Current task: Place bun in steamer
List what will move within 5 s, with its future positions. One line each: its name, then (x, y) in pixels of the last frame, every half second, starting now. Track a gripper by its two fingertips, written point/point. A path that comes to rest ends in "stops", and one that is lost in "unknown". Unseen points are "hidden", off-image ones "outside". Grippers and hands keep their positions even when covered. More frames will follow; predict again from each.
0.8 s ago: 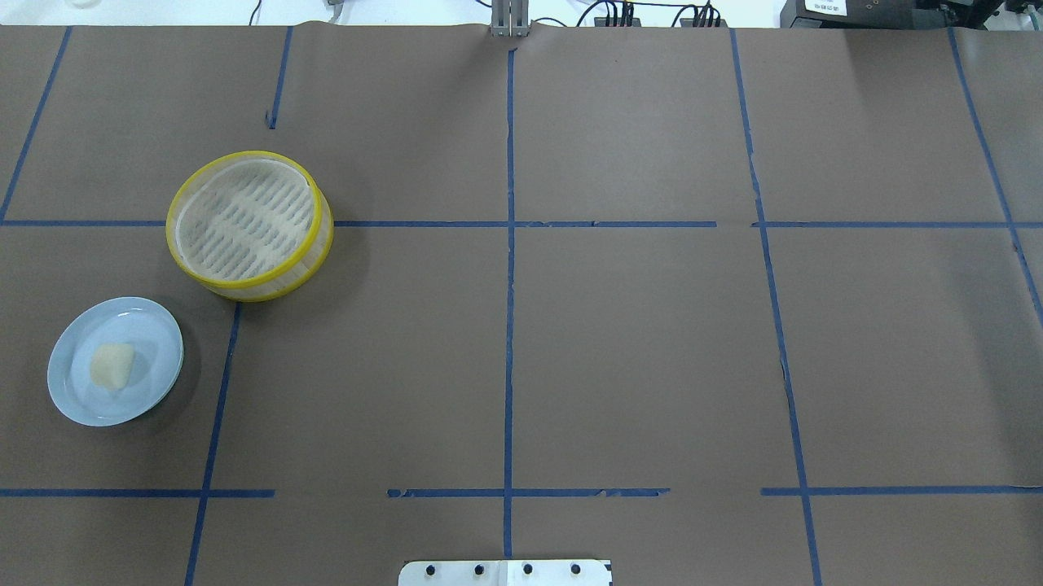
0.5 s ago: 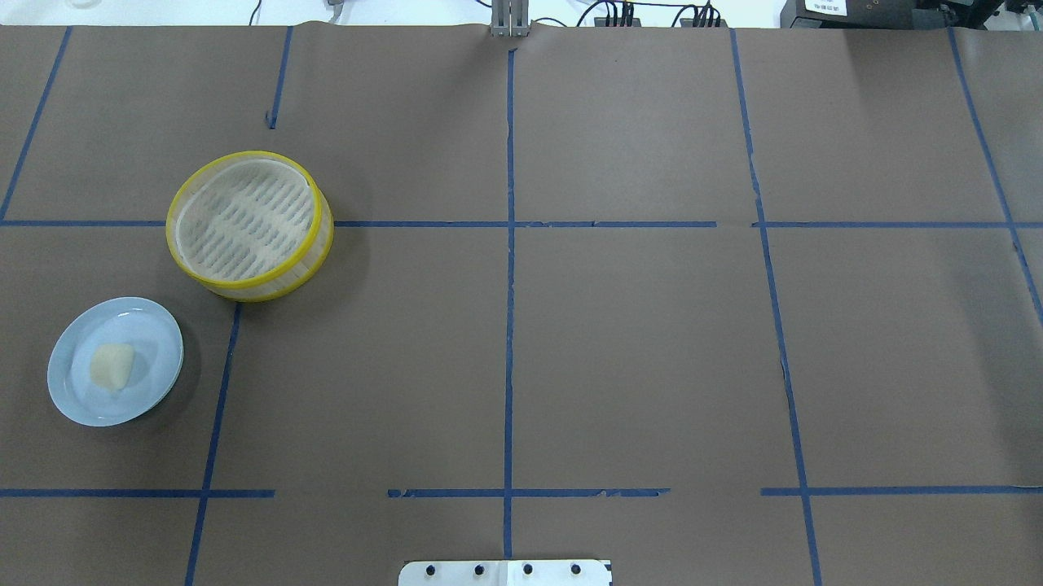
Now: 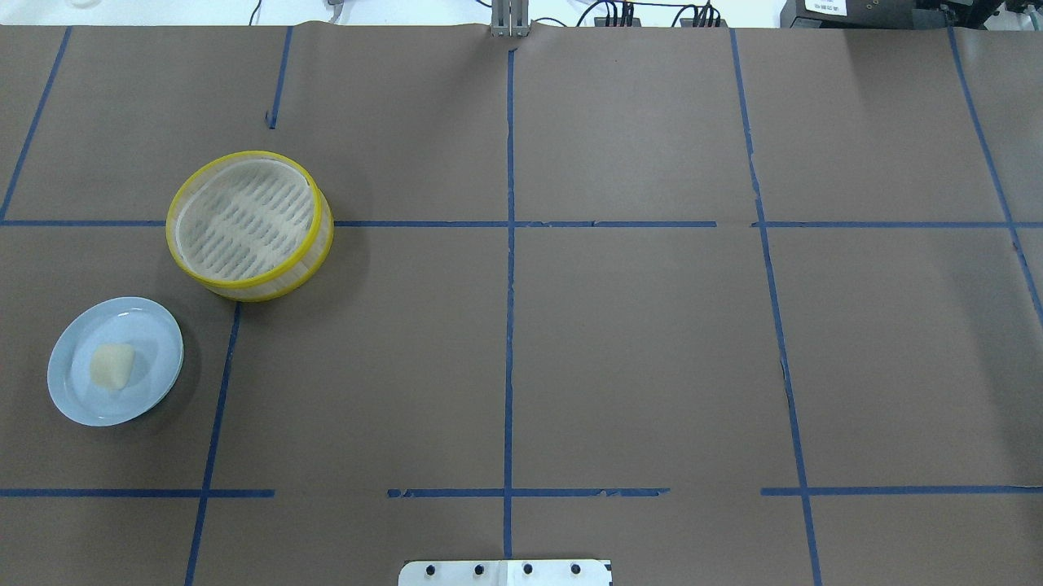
white bun: (111, 365) (111, 365) (111, 365) (111, 365) (111, 365) (111, 365) (111, 365) (111, 363) (145, 319) (187, 263) (226, 214)
robot's left gripper: outside outside outside (15, 310)/(76, 303) (59, 359)/(119, 355) (79, 368)/(137, 369) (83, 369)/(138, 371) (110, 368)/(124, 368) (138, 300)/(144, 300) (201, 215)/(207, 215) (225, 217)/(245, 216)

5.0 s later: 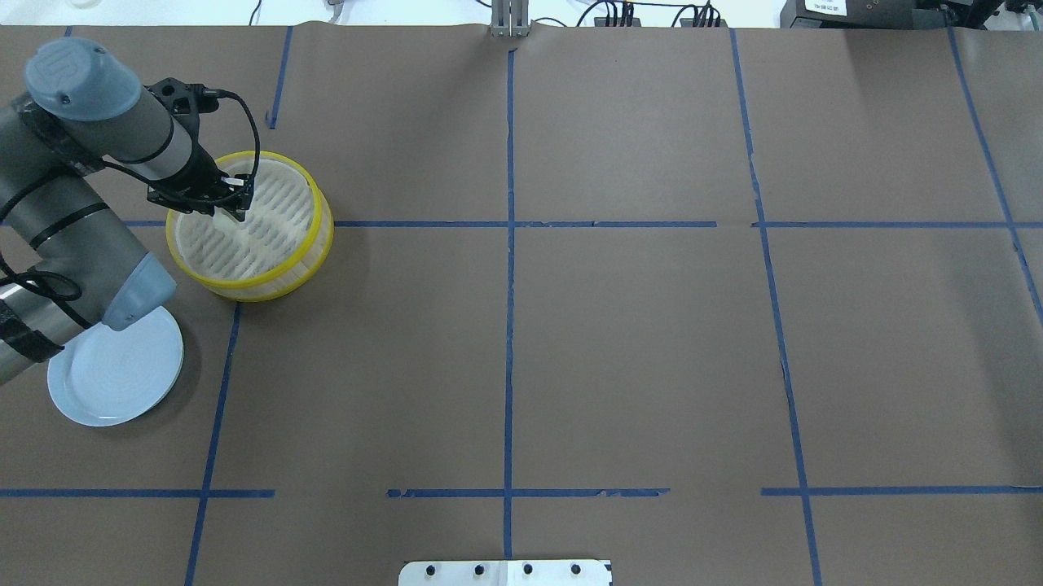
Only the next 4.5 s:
robot's left gripper: (224, 216)/(240, 215) (231, 220)/(260, 219) (233, 221)/(264, 221) (219, 214)/(264, 213) (115, 146)/(181, 151) outside outside outside outside outside

